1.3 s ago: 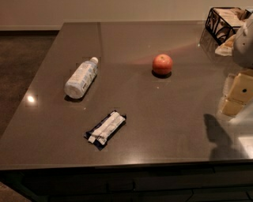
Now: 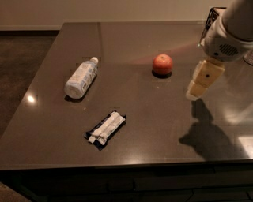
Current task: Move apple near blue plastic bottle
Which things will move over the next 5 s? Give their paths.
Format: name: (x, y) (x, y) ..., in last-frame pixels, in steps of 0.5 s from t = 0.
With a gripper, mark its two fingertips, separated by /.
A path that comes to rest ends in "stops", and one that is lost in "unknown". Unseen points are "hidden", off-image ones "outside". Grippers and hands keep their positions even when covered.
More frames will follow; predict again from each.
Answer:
red apple: (162, 64) (162, 64) (162, 64) (162, 64) (162, 64) (162, 64) (162, 65) (151, 66) (137, 71) (133, 71) (121, 72)
robot gripper: (191, 98)/(202, 65) (179, 85)/(195, 57) (166, 73)/(188, 49) (165, 71)/(190, 48) (161, 71)/(186, 49) (155, 74)/(177, 54) (152, 73)/(168, 59) (142, 74)/(157, 61) (128, 79)/(142, 65) (125, 80)/(139, 66) (113, 81)/(126, 67)

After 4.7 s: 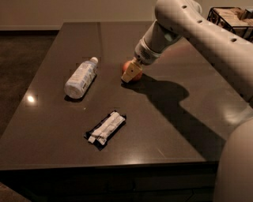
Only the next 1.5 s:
red apple: (132, 71) (118, 72) (108, 71) (107, 73)
robot gripper: (124, 80)/(138, 66) (110, 81)/(123, 67) (102, 81)/(113, 66) (100, 83)/(112, 67)

